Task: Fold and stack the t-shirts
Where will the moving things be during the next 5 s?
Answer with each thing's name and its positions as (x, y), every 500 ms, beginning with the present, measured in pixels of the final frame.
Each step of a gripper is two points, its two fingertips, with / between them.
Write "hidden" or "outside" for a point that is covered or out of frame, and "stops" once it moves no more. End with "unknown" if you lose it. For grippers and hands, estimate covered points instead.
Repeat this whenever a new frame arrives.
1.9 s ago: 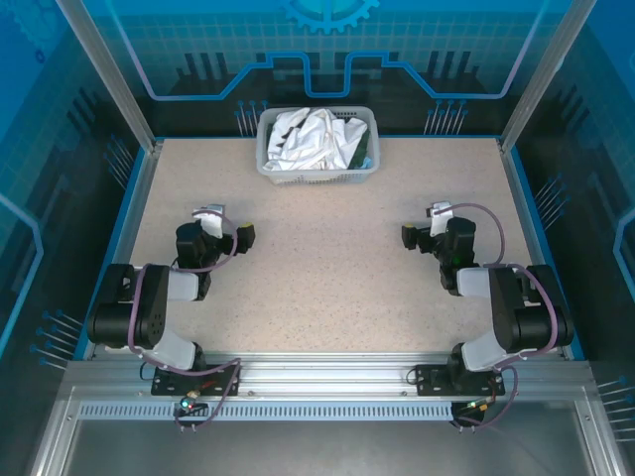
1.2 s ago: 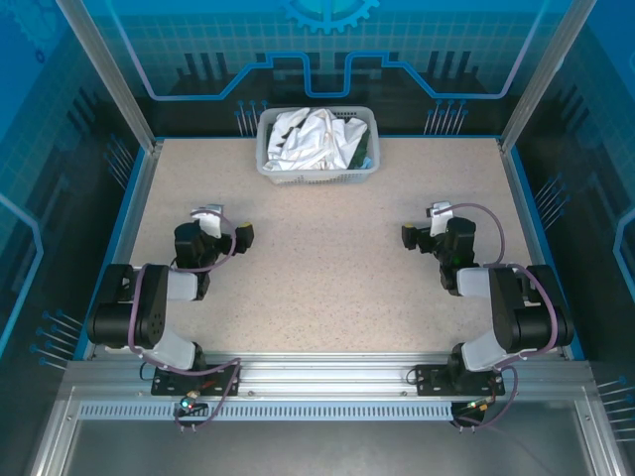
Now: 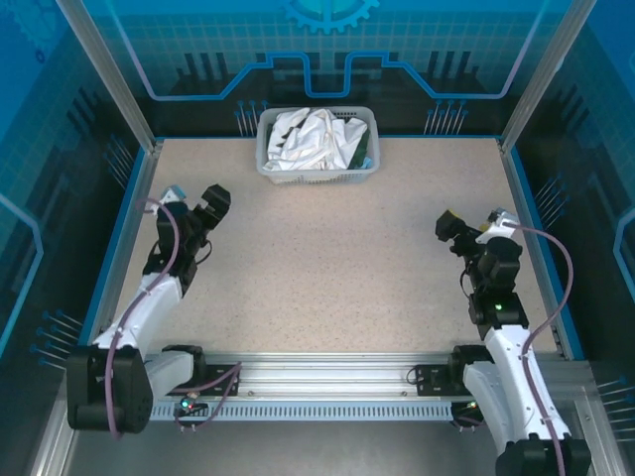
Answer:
white t-shirt: (315, 141) (315, 141) (315, 141) (316, 140) (325, 136) (342, 137) (329, 189) (315, 240) (308, 268) stops
white plastic basket: (317, 145) (317, 145) (317, 145) (317, 145) (317, 145) (317, 145) (317, 145) (317, 145) (317, 145) (319, 147) (348, 154)
dark green t-shirt: (317, 145) (317, 145) (317, 145) (317, 145) (317, 145) (317, 145) (317, 145) (317, 145) (317, 145) (319, 147) (350, 153)
robot's left gripper: (203, 213)/(222, 190) (287, 160)/(318, 148) (301, 156)/(323, 154) (317, 144)/(317, 144) (324, 83)/(324, 83) (332, 37)/(333, 38) (215, 145)/(240, 137) (202, 231)/(225, 204) (260, 276)/(283, 255) (276, 272)/(289, 259) (282, 267)/(288, 262)
robot's right gripper: (449, 211)/(480, 225) (355, 226)/(383, 224) (340, 234)/(366, 230) (338, 235)/(363, 232) (338, 235)/(363, 232) (341, 238)/(367, 236) (341, 238)/(367, 236) (361, 230)/(389, 234) (369, 166)/(395, 179) (368, 168)/(376, 172) (400, 180)/(403, 182)

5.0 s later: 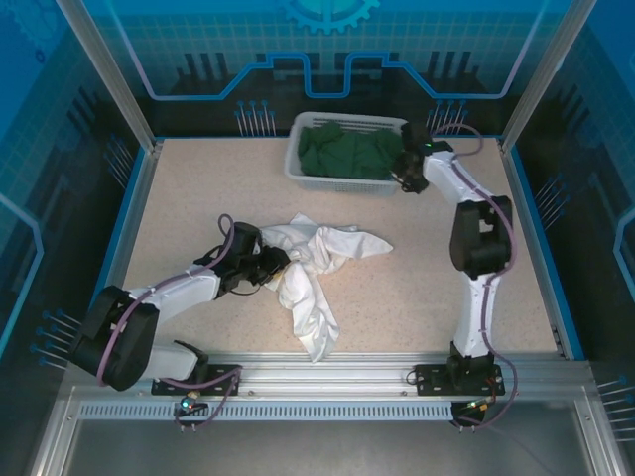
white t-shirt: (308, 268) (308, 268) (308, 268) (308, 268) (308, 268) (308, 266) (310, 262) (311, 259) (308, 254) (301, 248) (300, 231)
white plastic basket: (348, 154) (462, 177) (481, 187) (492, 184) (501, 178) stops
dark green t-shirt: (350, 153) (461, 176) (479, 186) (489, 184) (498, 180) stops
robot's left gripper: (282, 267)/(288, 262) (281, 266)/(286, 261) (273, 270)/(287, 258) (274, 274)/(288, 263) (279, 266)/(294, 254) (277, 273)/(295, 262) (287, 272)/(292, 269) (289, 238)/(290, 238) (265, 199)/(265, 199) (253, 196)/(253, 196) (201, 130)/(201, 130)
robot's right gripper: (402, 180)/(404, 183) (486, 233)/(488, 240) (455, 207)/(477, 233) (404, 209)/(426, 211) (419, 170)/(443, 176) (352, 215)/(381, 218) (310, 236)/(332, 233) (345, 208)/(345, 208) (309, 231)/(332, 229) (325, 219)/(327, 220) (405, 139)/(408, 140)

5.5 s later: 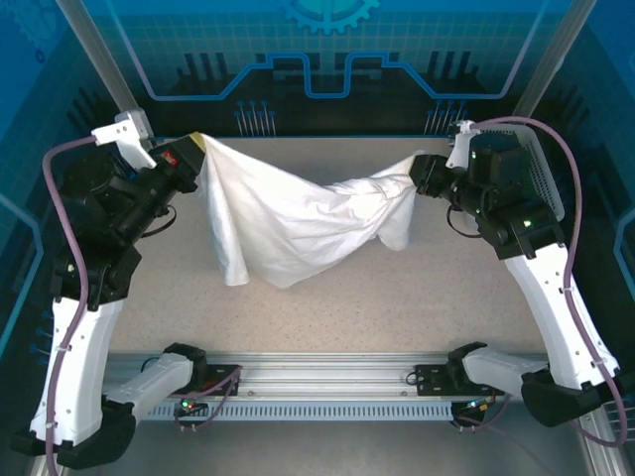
white t-shirt: (300, 212) (303, 231) (307, 250) (311, 269) (316, 249) (321, 229) (325, 212) stops
robot's left gripper: (199, 135)/(199, 135) (201, 124)/(231, 103) (228, 234)/(257, 214) (249, 269)/(270, 253) (275, 228)/(276, 228) (260, 159)/(279, 144) (228, 225)/(247, 208) (250, 237)/(264, 224) (261, 222)/(261, 222) (255, 207)/(259, 204) (251, 236)/(265, 225)
robot's right gripper: (415, 162)/(419, 163) (423, 155)/(441, 169) (390, 234)/(413, 244) (397, 260)/(407, 264) (400, 246)/(400, 246) (398, 261)/(402, 263) (394, 240)/(412, 249) (349, 271)/(369, 272) (353, 275)/(358, 275) (357, 259)/(357, 259) (369, 257)/(369, 257)

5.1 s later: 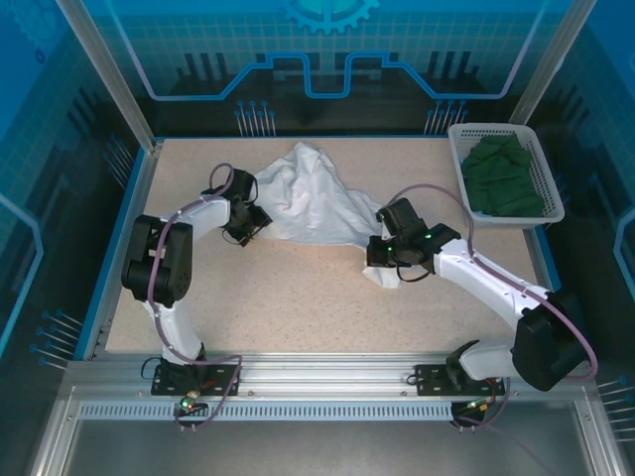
white t-shirt: (324, 210) (325, 210) (323, 209) (310, 210) (309, 229) (299, 209) (306, 175) (310, 248) (310, 248) (310, 248) (340, 241)
robot's left gripper: (252, 238)/(266, 226) (263, 229)/(265, 228) (256, 185)/(257, 185) (231, 195)/(232, 195) (209, 169)/(209, 168) (242, 113)/(242, 113) (201, 92)/(202, 92) (177, 248)/(210, 229) (234, 226)/(258, 213) (271, 207)/(297, 202) (278, 196)/(305, 194)
robot's right gripper: (371, 256)/(371, 256) (374, 255)/(375, 255) (382, 233)/(382, 233) (395, 234)/(395, 234) (397, 209)/(397, 209) (375, 136)/(375, 136) (387, 126)/(387, 126) (378, 261)/(407, 258) (342, 204)/(359, 203) (336, 205)/(349, 206) (375, 205)/(388, 211)

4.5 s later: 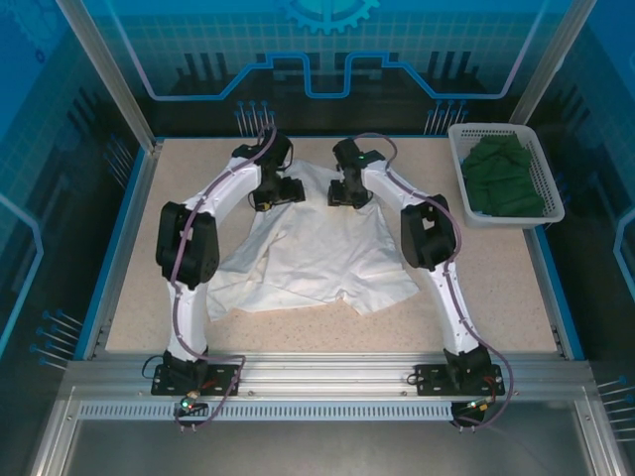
white t-shirt: (310, 248) (340, 241) (341, 241) (341, 241) (333, 237) (325, 234) (333, 236) stops
robot's left gripper: (270, 208)/(296, 202) (278, 197)/(304, 195) (298, 193)/(317, 191) (307, 193)/(310, 192) (285, 183)/(286, 182) (224, 190)/(227, 189) (190, 196)/(202, 187) (239, 183)/(260, 174) (250, 178)/(267, 174) (255, 177)/(263, 175) (255, 179)/(264, 177)
robot's right gripper: (334, 205)/(347, 206) (375, 205)/(389, 211) (374, 205)/(388, 210) (374, 205)/(387, 210) (374, 203)/(386, 208) (379, 203)/(390, 211) (389, 204)/(403, 216) (362, 163)/(379, 170) (343, 182)/(359, 186) stops

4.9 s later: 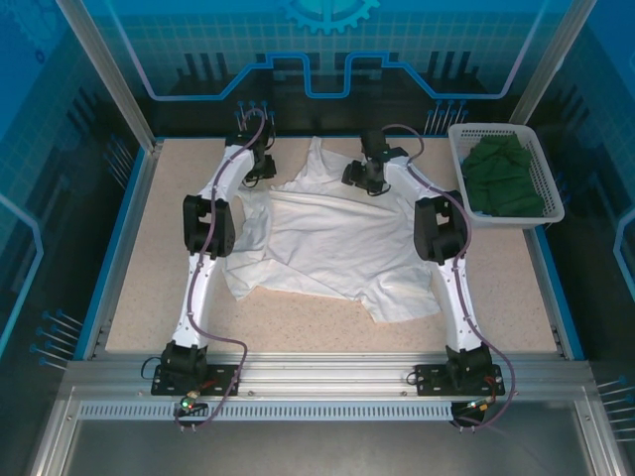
robot's left gripper: (255, 178)/(264, 176) (259, 181)/(259, 181) (239, 165)/(239, 164) (200, 165)/(206, 162) (183, 184)/(204, 170) (230, 281)/(247, 265) (249, 289)/(260, 277) (244, 284)/(245, 284) (232, 288)/(239, 280) (243, 289)/(253, 277) (246, 286)/(255, 276)
robot's right gripper: (347, 182)/(362, 186) (350, 181)/(363, 186) (374, 176)/(386, 184) (380, 172)/(393, 182) (374, 168)/(397, 178) (387, 259)/(409, 267) (397, 285)/(420, 293) (397, 304)/(421, 312) (425, 308)/(445, 322) (435, 306)/(449, 321) (436, 311)/(443, 317)

